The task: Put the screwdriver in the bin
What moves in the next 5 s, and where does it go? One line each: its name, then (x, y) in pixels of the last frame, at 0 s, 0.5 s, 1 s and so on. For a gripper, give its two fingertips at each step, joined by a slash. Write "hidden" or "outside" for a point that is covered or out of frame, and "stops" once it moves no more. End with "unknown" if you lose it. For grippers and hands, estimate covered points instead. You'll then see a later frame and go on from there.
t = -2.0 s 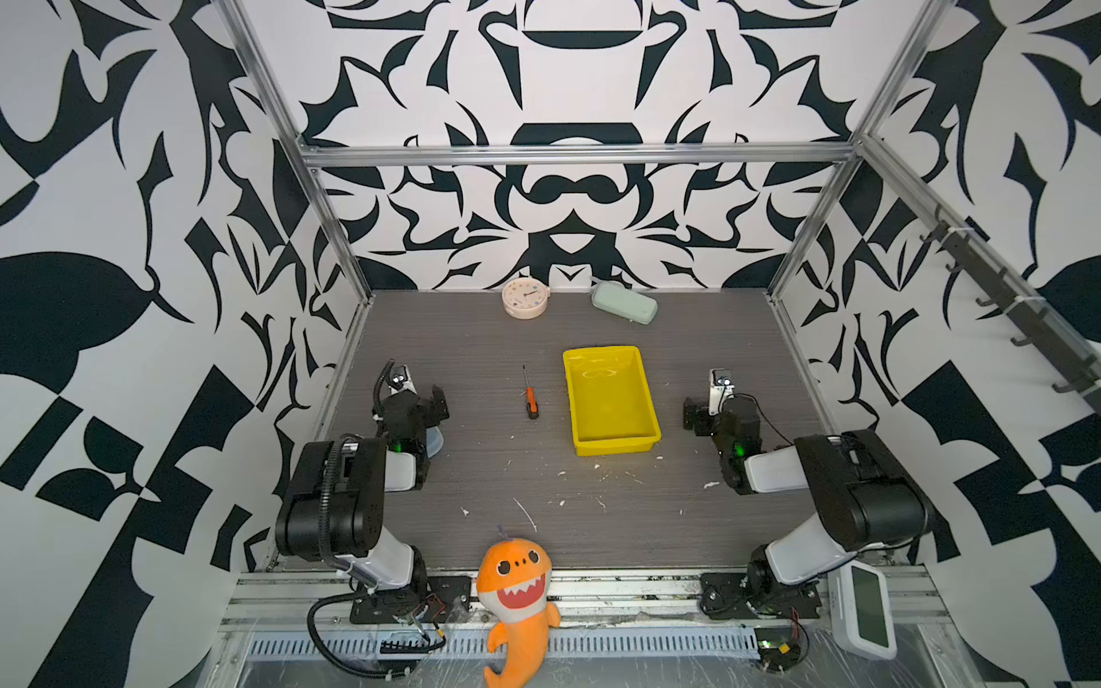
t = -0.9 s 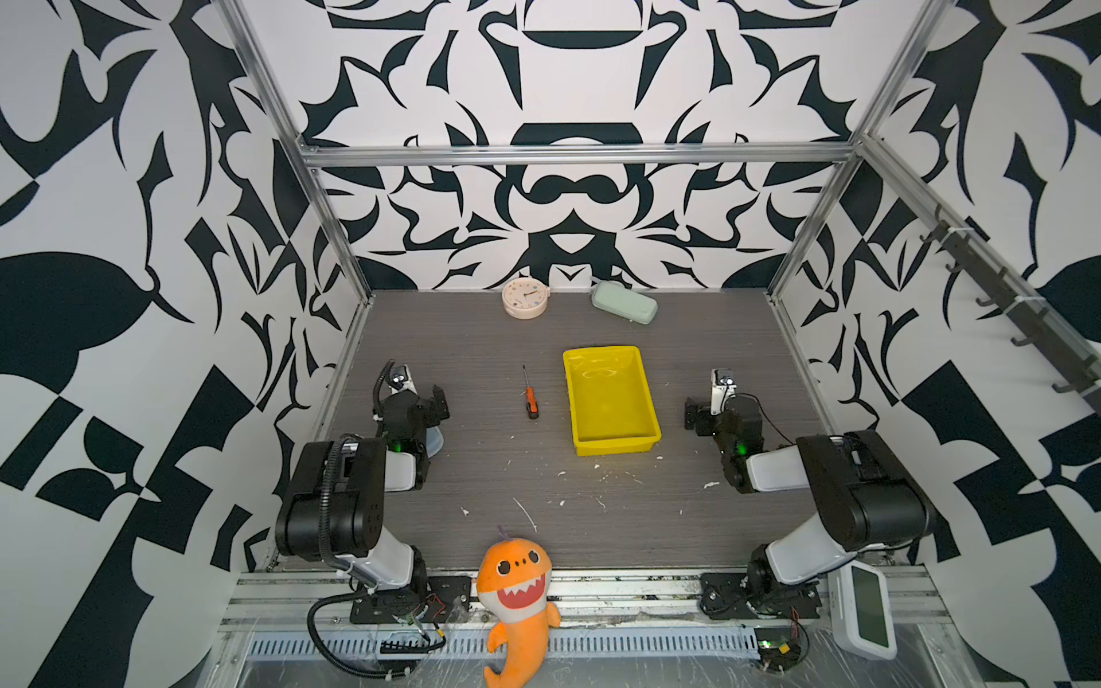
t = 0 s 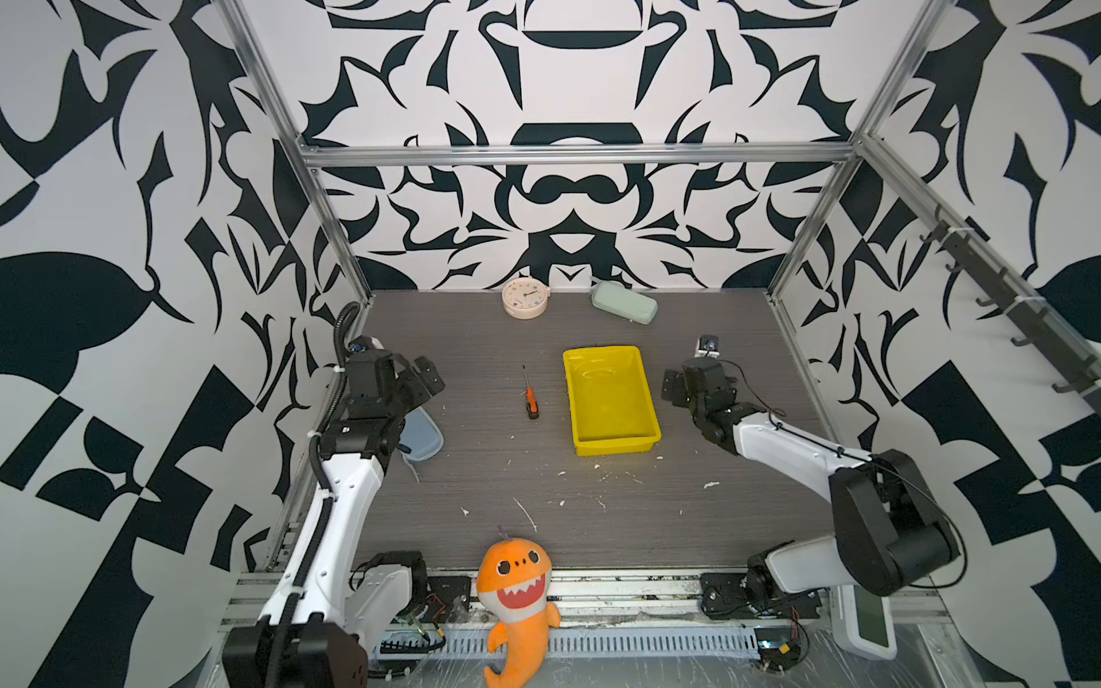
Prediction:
orange and black screwdriver: (530, 397) (530, 397) (530, 397) (530, 397) hidden hidden hidden hidden hidden hidden (595, 409)
left gripper: (394, 363)/(425, 358) (421, 368)/(440, 372) (513, 378)/(533, 382) (523, 397)/(545, 396) (524, 401)/(545, 401) (526, 402)/(540, 402) (533, 396)/(545, 396) (578, 390)/(590, 390) (593, 401)/(605, 401) (598, 407)/(610, 407) (592, 408)/(614, 408)
right gripper: (667, 372)/(704, 370) (666, 375)/(700, 375) (673, 384)/(704, 387) (680, 384)/(710, 392) (680, 384)/(710, 392) (680, 384)/(711, 392) (683, 385)/(713, 394) stops

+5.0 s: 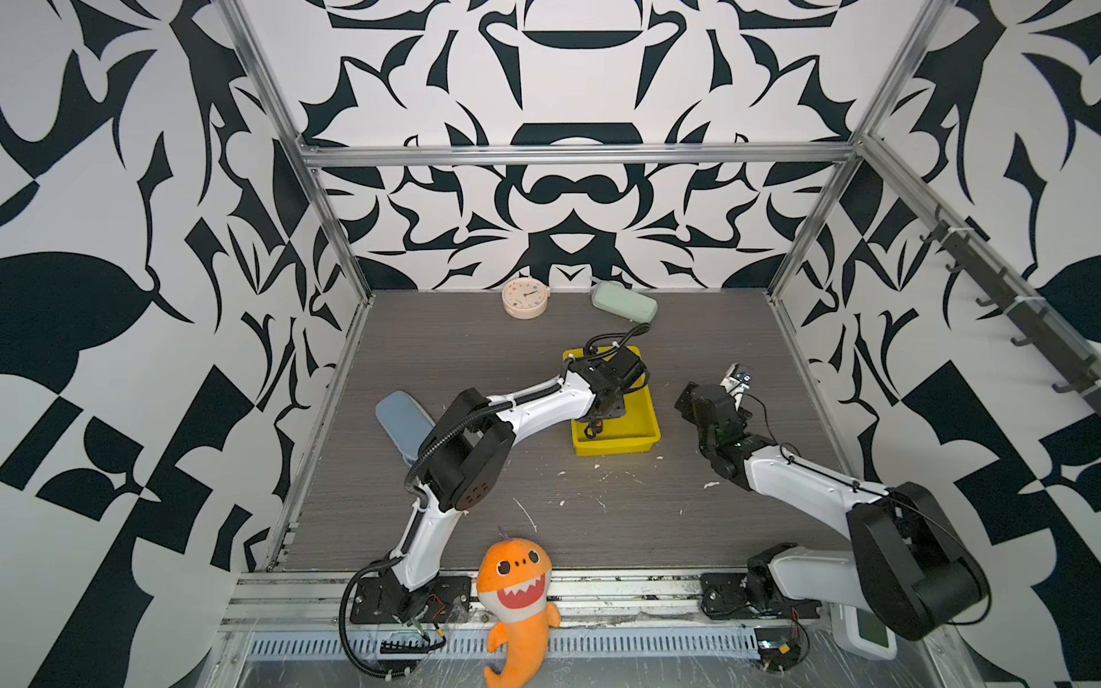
left gripper: (592, 408)/(614, 408) (575, 387)/(600, 390) (490, 458)/(513, 482) (484, 452)/(508, 477) (477, 453)/(503, 462) (472, 454)/(498, 454) (478, 451)/(506, 462) (469, 434)/(501, 432) (428, 389)/(484, 391) (397, 401)/(442, 396) (396, 401)/(442, 397)
right gripper: (690, 384)/(719, 396) (692, 384)/(721, 396) (702, 396)/(747, 413) (722, 401)/(785, 427) (713, 407)/(779, 421) (695, 399)/(758, 404) (695, 394)/(753, 397) (691, 396)/(746, 397) stops

